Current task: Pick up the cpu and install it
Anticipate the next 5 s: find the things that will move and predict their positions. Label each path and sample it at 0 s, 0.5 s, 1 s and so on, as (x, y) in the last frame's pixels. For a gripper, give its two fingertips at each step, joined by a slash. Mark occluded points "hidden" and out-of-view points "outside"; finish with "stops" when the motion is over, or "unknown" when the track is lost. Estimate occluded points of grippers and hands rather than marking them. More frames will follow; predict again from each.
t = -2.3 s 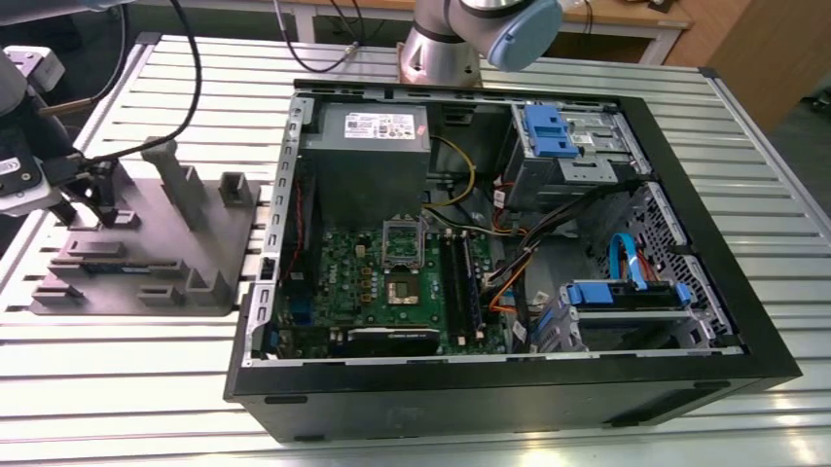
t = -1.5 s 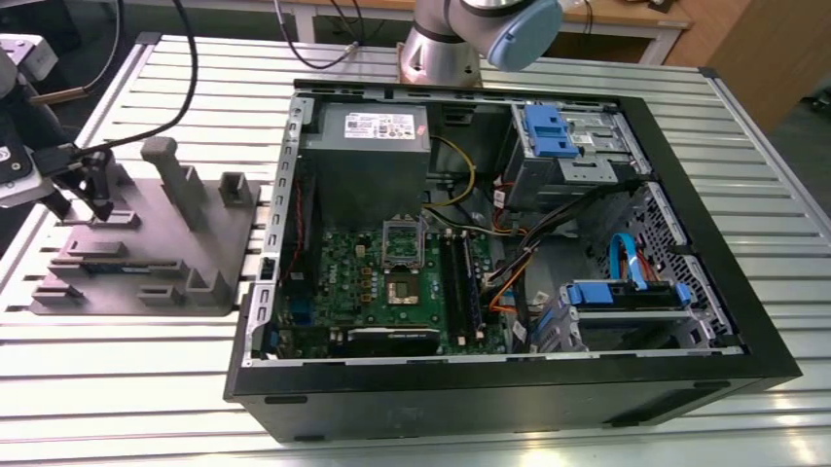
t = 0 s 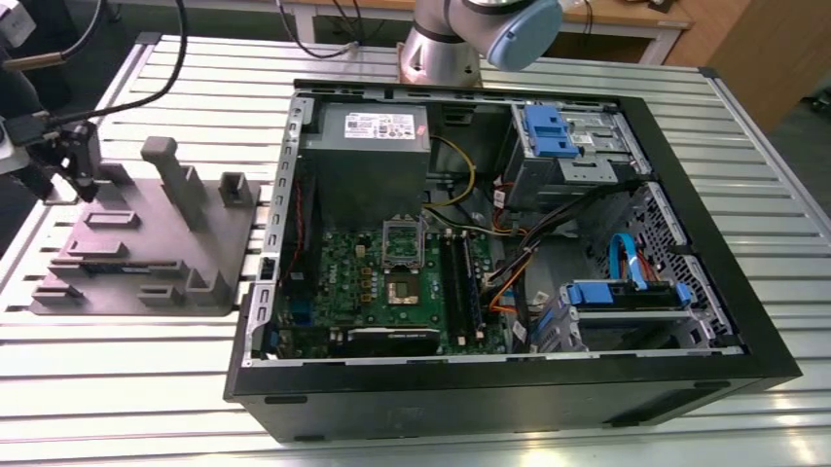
square silver CPU chip: (62, 193) (50, 179) (37, 165) (25, 151) (12, 138) (2, 125) hidden hidden hidden (0, 92) (10, 94)
gripper: (94, 201)/(59, 201) (84, 188)/(46, 188) (72, 173)/(33, 173) (61, 161)/(21, 161) (53, 150)/(11, 150) (42, 137)/outside (27, 119)/outside (18, 108)/outside (18, 107)/outside (29, 108)/outside (50, 108)/(5, 107)

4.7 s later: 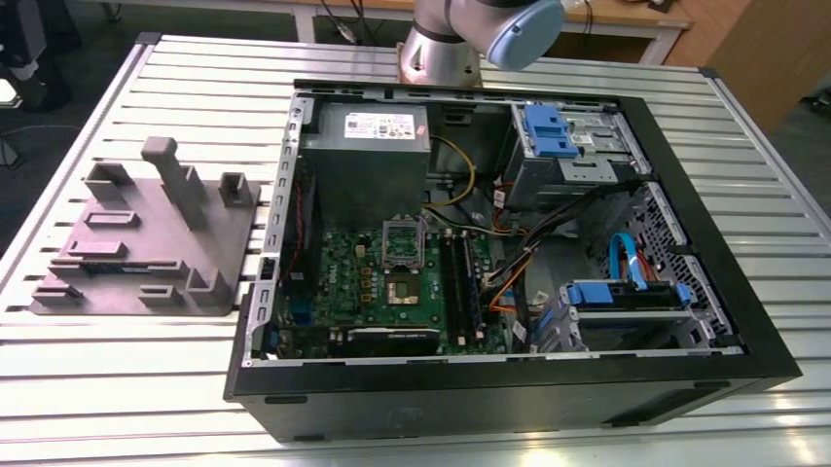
square silver CPU chip: (0, 92) (16, 94) (32, 96) (57, 98) (81, 100) (104, 101) (118, 103) (137, 105) (145, 108) (151, 112) (157, 115)
gripper: (38, 108)/outside (57, 109)/(12, 108) (75, 109)/(30, 108) (96, 110)/(51, 109) (123, 113)/(79, 112) (142, 115)/(98, 114) (153, 116)/(110, 115) (170, 117)/(127, 116) (183, 118)/(141, 117) (182, 125)/(139, 124) (186, 128)/(143, 127)

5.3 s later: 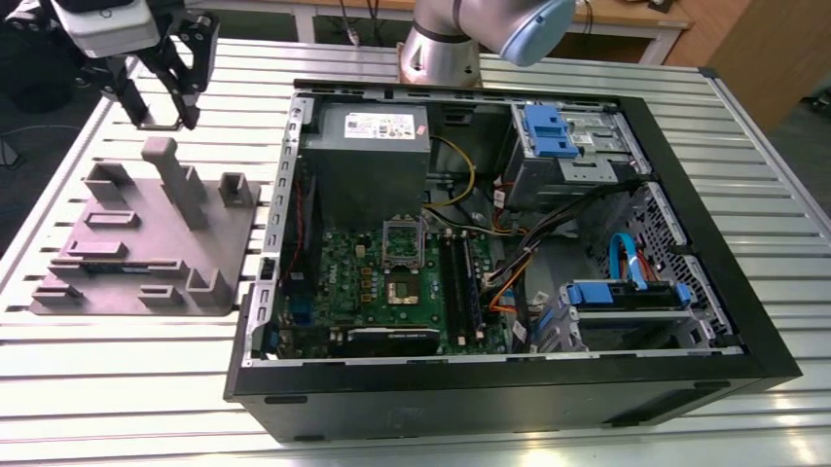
square silver CPU chip: (161, 117) (167, 117) (173, 118) (178, 118) (184, 119) (186, 119) (188, 119) (189, 119) (195, 119) (202, 119) (206, 119)
gripper: (194, 128)/(151, 127) (201, 129)/(158, 127) (205, 129)/(162, 128) (210, 129)/(167, 128) (216, 130)/(173, 128) (217, 130)/(175, 128) (217, 130)/(175, 128) (220, 130)/(177, 128) (226, 130)/(183, 129) (232, 130)/(189, 129) (235, 130)/(193, 129)

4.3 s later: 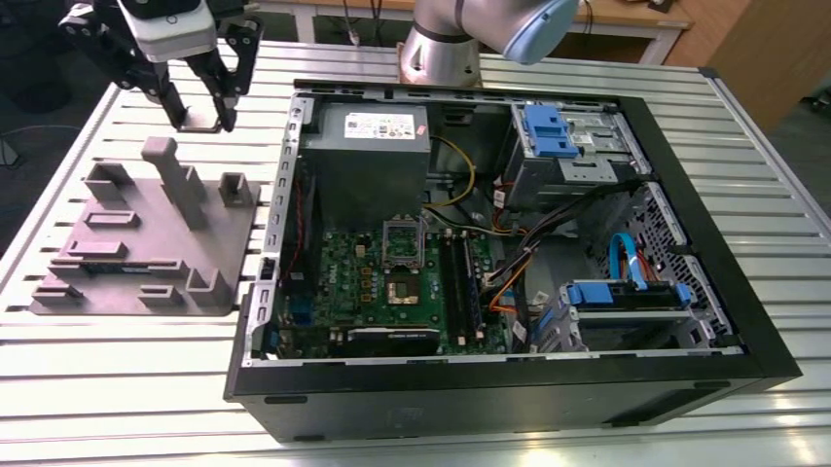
square silver CPU chip: (200, 119) (204, 119) (208, 119) (212, 120) (216, 120) (220, 120) (228, 121) (241, 121) (267, 121) (293, 123) (322, 125)
gripper: (230, 130)/(187, 129) (234, 130)/(192, 129) (237, 130)/(195, 129) (241, 130)/(199, 129) (245, 130)/(203, 129) (247, 130)/(205, 129) (253, 130)/(212, 129) (272, 131)/(230, 130) (296, 131)/(254, 130) (320, 132)/(279, 131) (344, 133)/(304, 132)

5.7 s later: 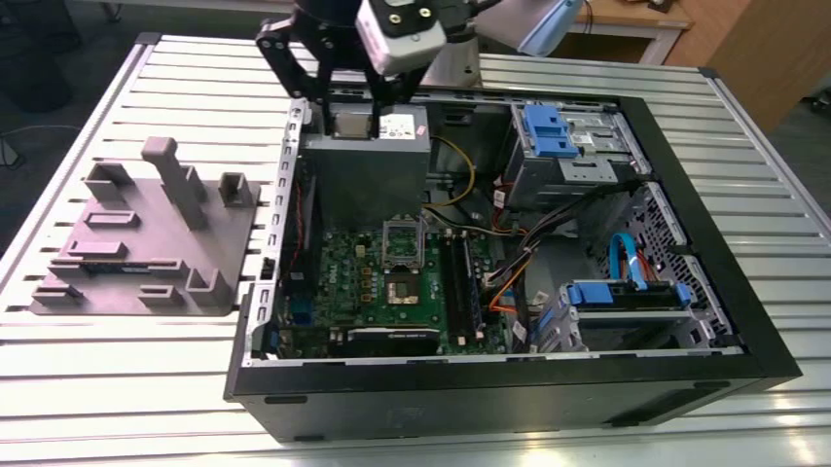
square silver CPU chip: (352, 126) (376, 127) (400, 129) (410, 133) (412, 137) (412, 139) (412, 140) (412, 144) (413, 147) (413, 155) (412, 164)
gripper: (378, 134)/(338, 133) (401, 136)/(362, 134) (425, 137)/(386, 136) (433, 141)/(394, 140) (433, 146)/(394, 145) (434, 146)/(395, 145) (434, 146)/(395, 145) (434, 150)/(395, 149) (434, 154)/(395, 153) (434, 161)/(395, 160) (434, 169)/(395, 168)

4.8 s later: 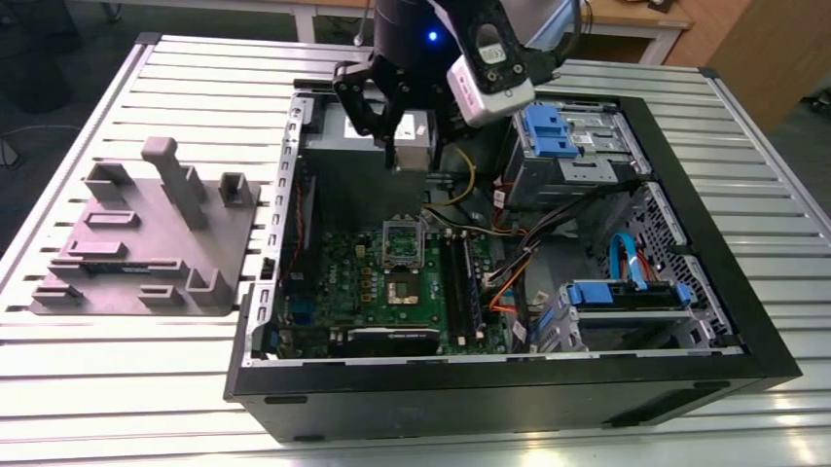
square silver CPU chip: (413, 160) (412, 174) (412, 187) (412, 193) (411, 199) (410, 204) (409, 209) stops
gripper: (434, 166)/(395, 165) (434, 181)/(395, 181) (434, 193)/(395, 192) (434, 199)/(396, 198) (433, 205)/(396, 204) (432, 211)/(395, 210) (431, 216)/(395, 215) stops

